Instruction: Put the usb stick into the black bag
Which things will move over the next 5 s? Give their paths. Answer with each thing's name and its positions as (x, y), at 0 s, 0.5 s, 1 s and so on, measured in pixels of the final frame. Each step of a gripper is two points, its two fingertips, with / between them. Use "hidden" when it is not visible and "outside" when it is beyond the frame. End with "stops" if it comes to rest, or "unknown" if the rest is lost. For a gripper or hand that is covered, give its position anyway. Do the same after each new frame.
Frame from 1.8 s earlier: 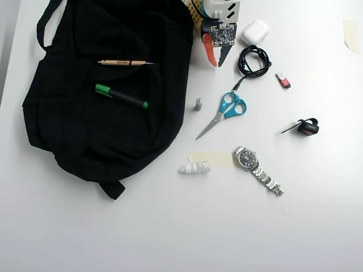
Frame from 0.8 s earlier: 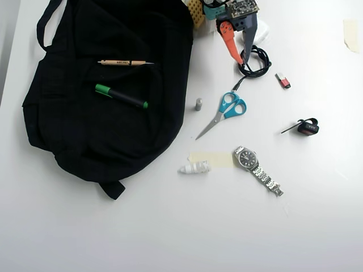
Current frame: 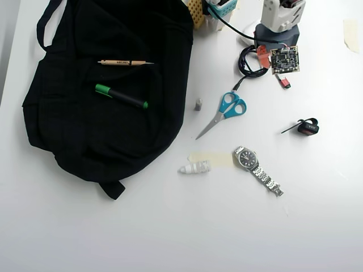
orange and grey gripper: (269, 66)/(273, 65) (283, 68)/(287, 67) (290, 76)/(294, 75) (290, 75)/(294, 74) (280, 78)/(291, 73) (270, 81)/(288, 72) (268, 82)/(288, 73) (272, 83)/(289, 74) (273, 85)/(290, 76) stops

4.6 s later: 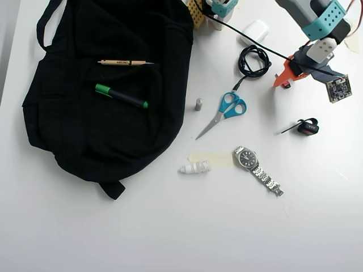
red and silver usb stick: (283, 80) (283, 80) (283, 80) (283, 80) (287, 79) (289, 78) (290, 78) (297, 75) (323, 64) (306, 78) (274, 95)
orange and grey gripper: (274, 87)/(291, 78) (274, 87)/(291, 78) (274, 87)/(291, 78) (274, 86)/(291, 78) (281, 82)/(291, 77) (284, 81)/(292, 77) (285, 81)/(293, 77) (292, 78)/(300, 74) (316, 69)/(326, 64) (300, 82)/(311, 79) (267, 99)/(278, 97)

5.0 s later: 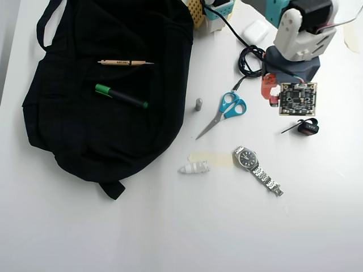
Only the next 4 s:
red and silver usb stick: (274, 95) (208, 91) (151, 90) (126, 98) (111, 105) (110, 111) (109, 116) stops
orange and grey gripper: (267, 99)/(278, 97) (202, 95)/(212, 97) (146, 93)/(153, 97) (121, 99)/(127, 104) (128, 89)/(133, 94) (181, 55)/(187, 58) (223, 35)/(228, 37) (218, 68)/(222, 69) (223, 75)/(227, 75)

